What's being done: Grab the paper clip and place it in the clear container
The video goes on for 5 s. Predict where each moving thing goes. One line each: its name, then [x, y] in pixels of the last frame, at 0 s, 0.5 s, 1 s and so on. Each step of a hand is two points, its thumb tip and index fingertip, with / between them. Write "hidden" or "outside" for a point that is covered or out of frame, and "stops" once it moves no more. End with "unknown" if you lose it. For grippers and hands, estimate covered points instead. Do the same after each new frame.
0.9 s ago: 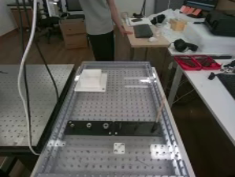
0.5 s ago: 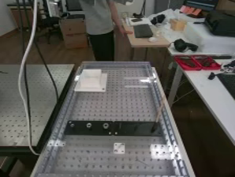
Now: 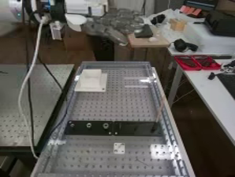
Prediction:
five-fingered robot hand: [117, 24]/[140, 15] [112, 67]/[138, 64] [107, 107]/[128, 116] [111, 123]/[127, 128] [118, 136]/[132, 139] [122, 140]/[136, 143] [123, 143]/[136, 146] [124, 145]/[137, 148] [121, 145]/[134, 147] [120, 146]/[131, 147] [119, 146]/[127, 147]
human hand in black glove on the left: outside [111, 10]/[117, 13] [112, 21]/[119, 24] [117, 25]/[123, 29] [121, 29]/[127, 32] [122, 31]/[128, 34] [121, 32]/[127, 36] [121, 32]/[127, 36] [121, 33]/[126, 37] stops

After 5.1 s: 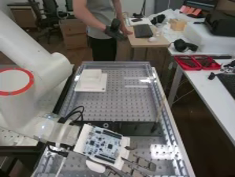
five-fingered robot hand: [119, 146]/[127, 148] [119, 146]/[124, 148] [129, 129]/[136, 129] [141, 71]/[148, 70] [143, 71]/[151, 70] [145, 71]/[153, 69] [145, 69]/[154, 66] [144, 65]/[153, 61] [142, 61]/[153, 56] [138, 47]/[151, 39] [134, 32]/[149, 23]
human hand in black glove on the left: [121, 34]/[124, 38] [121, 34]/[124, 37] [125, 20]/[130, 21] [126, 10]/[130, 9] [126, 14]/[130, 14] [127, 19]/[131, 19] [126, 17]/[131, 17] [125, 11]/[130, 11] [124, 5]/[129, 4] outside outside
bare human hand on the right: [124, 36]/[133, 33] [124, 36]/[133, 33] [124, 36]/[133, 33] [124, 36]/[133, 33] [123, 36]/[133, 33] [123, 36]/[133, 33] [126, 35]/[135, 32] [130, 33]/[139, 31] [134, 32]/[142, 30] outside outside

